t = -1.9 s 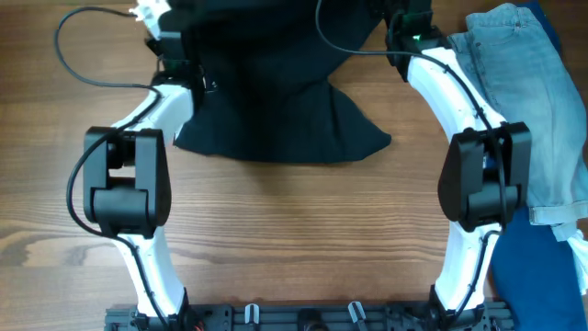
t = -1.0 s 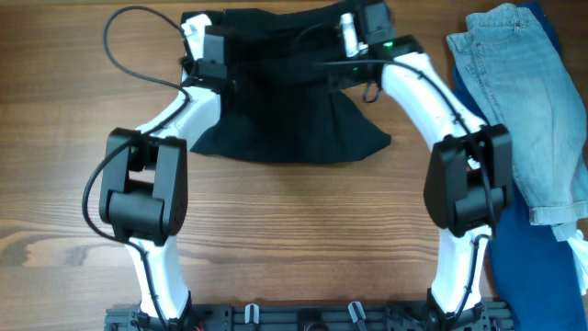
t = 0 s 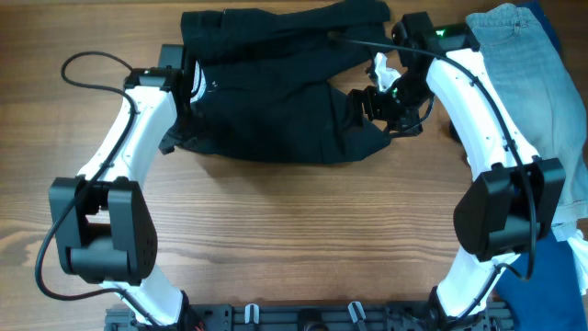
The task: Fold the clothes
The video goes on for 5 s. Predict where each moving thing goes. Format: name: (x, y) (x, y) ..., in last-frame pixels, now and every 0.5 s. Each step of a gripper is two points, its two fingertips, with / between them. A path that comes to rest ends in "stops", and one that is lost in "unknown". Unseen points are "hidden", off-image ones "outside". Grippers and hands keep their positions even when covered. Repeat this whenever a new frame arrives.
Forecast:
robot's left gripper: (174, 146)/(197, 138) (171, 167)/(203, 150) (179, 161)/(213, 142) (182, 160)/(214, 142) (198, 147)/(201, 145) (174, 159)/(211, 140) (175, 151)/(204, 136) (195, 138)/(195, 138) (215, 133)/(215, 133) stops
robot's right gripper: (344, 130)/(383, 136) (336, 144)/(372, 153) (328, 158)/(360, 170) (353, 146)/(362, 152) (362, 150)/(363, 150) (362, 152)/(364, 153) (363, 152)/(363, 152) (362, 150)/(363, 150) (362, 150)/(363, 150) (367, 148)/(367, 148) (386, 146)/(386, 146)

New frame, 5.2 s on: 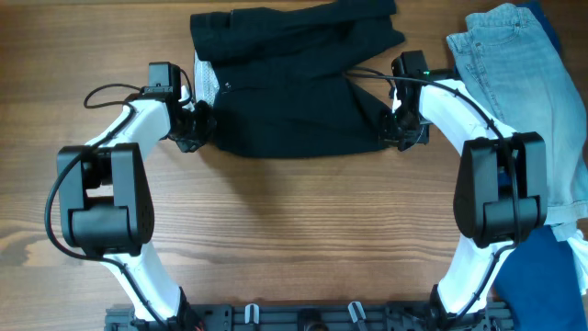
black shorts: (289, 83) (288, 84) (287, 86) (288, 87) (291, 89) (291, 89) (290, 117) (287, 140) (290, 150) (293, 156) (294, 160)
robot's left gripper: (218, 135)/(218, 135) (217, 151)/(217, 151) (216, 148)/(216, 148) (216, 148)/(216, 148) (216, 149)/(216, 148) (216, 149)/(216, 149) (213, 183)/(214, 183) (211, 216)/(211, 216) (216, 225)/(216, 225) (200, 237)/(237, 210) (207, 212)/(240, 185)
robot's right gripper: (393, 143)/(393, 143) (395, 165)/(395, 165) (360, 142)/(400, 143) (367, 134)/(404, 138) (385, 134)/(421, 144) (394, 139)/(394, 139) (392, 171)/(392, 171) (397, 195)/(398, 195) (399, 203)/(400, 203) (378, 195)/(418, 209) (372, 181)/(410, 193)

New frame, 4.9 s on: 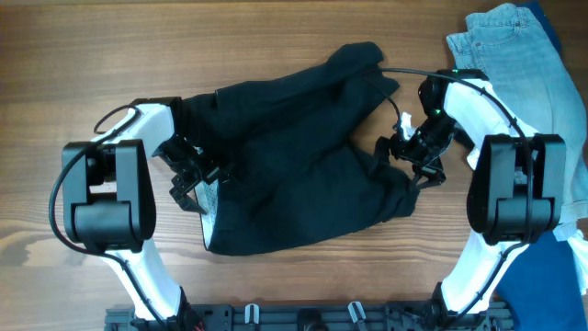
black shorts: (293, 160) (297, 160) (297, 153) (297, 153) (297, 152) (297, 147) (296, 141) (294, 140) stops
robot's left gripper: (207, 212)/(239, 184) (216, 210)/(253, 188) (203, 157)/(242, 132) (199, 151)/(238, 126) (228, 148)/(233, 145) (223, 86)/(223, 86) (207, 32)/(207, 32) (241, 81)/(243, 80) (175, 30)/(183, 23) (219, 21)/(237, 13) (235, 39)/(235, 39)
robot's right gripper: (372, 177)/(409, 189) (366, 177)/(402, 189) (368, 185)/(404, 197) (379, 144)/(419, 150) (384, 140)/(425, 145) (392, 135)/(437, 137) (393, 144)/(438, 147) (395, 159)/(440, 163) (395, 164)/(441, 170) (406, 121)/(454, 123) (407, 124)/(455, 126)

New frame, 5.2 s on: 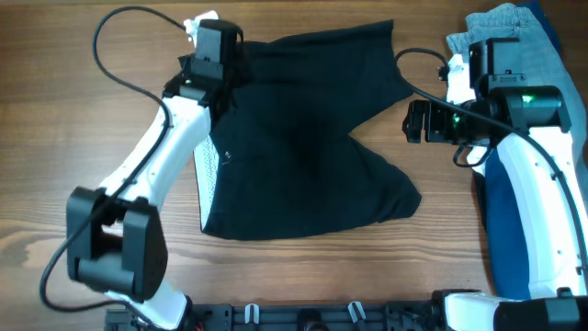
black shorts: (294, 135) (294, 135) (294, 135) (293, 137) (290, 142) (289, 144) (289, 141) (293, 125) (295, 111) (296, 103) (298, 97)
robot's left gripper: (229, 61)/(229, 61) (223, 107)/(232, 104) (204, 169)/(226, 165) (210, 223)/(231, 217) (205, 239)/(235, 229) (206, 261)/(239, 249) (232, 245)/(232, 245) (229, 192)/(229, 192) (226, 175)/(227, 174) (220, 152)/(220, 152) (212, 126)/(213, 126)
robot's right gripper: (407, 126)/(455, 128) (394, 156)/(438, 162) (383, 193)/(424, 201) (373, 200)/(410, 210) (369, 202)/(404, 216) (368, 199)/(403, 214) (383, 196)/(384, 196) (395, 188)/(395, 188) (408, 150)/(408, 150) (416, 118)/(416, 118) (427, 80)/(428, 79)

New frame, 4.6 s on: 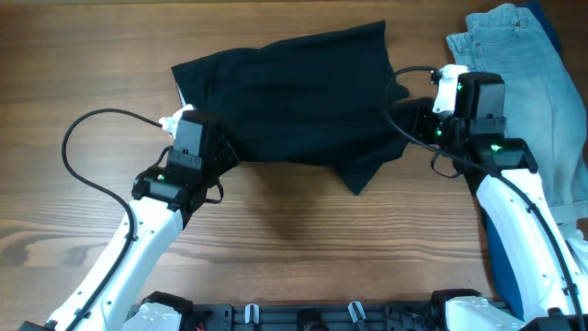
black shorts: (297, 101) (298, 96) (299, 91) (298, 87) (292, 85) (287, 82) stops
robot's left gripper: (218, 148)/(219, 148) (209, 122)/(209, 122) (210, 113)/(210, 113) (197, 73)/(197, 73) (189, 80)/(189, 79) (162, 87)/(195, 71) (157, 98)/(197, 79) (169, 118)/(209, 104) (169, 118)/(209, 104) (169, 121)/(209, 106) (167, 125)/(207, 110)
robot's right gripper: (418, 110)/(419, 110) (431, 70)/(431, 70) (426, 79)/(426, 79) (417, 34)/(418, 34) (389, 46)/(389, 46) (379, 51)/(408, 40) (369, 81)/(411, 71) (325, 135)/(363, 129) (344, 136)/(379, 140) (354, 142)/(387, 151) (350, 108)/(381, 114)

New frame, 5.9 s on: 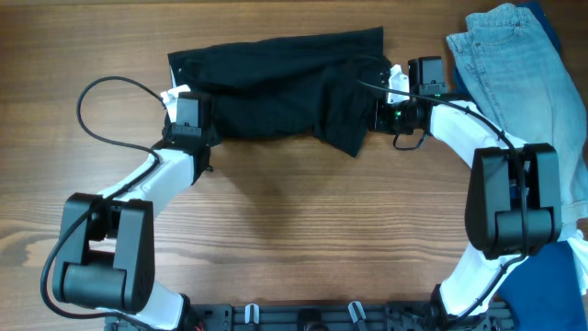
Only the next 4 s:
black shorts: (285, 89) (286, 94) (288, 110) (294, 138) (302, 135) (307, 123) (306, 116) (269, 120) (265, 113)
robot's left gripper: (177, 131)/(202, 123) (196, 120)/(199, 119) (198, 147)/(198, 147) (215, 190)/(215, 190) (209, 199)/(249, 189) (213, 182)/(253, 172) (225, 163)/(228, 163) (165, 168)/(165, 167) (170, 166)/(171, 166)
robot's right gripper: (366, 120)/(366, 120) (366, 133)/(366, 133) (368, 153)/(368, 153) (375, 174)/(375, 174) (353, 168)/(387, 175) (356, 166)/(390, 171) (356, 158)/(390, 161) (382, 159)/(382, 159) (363, 153)/(399, 155)

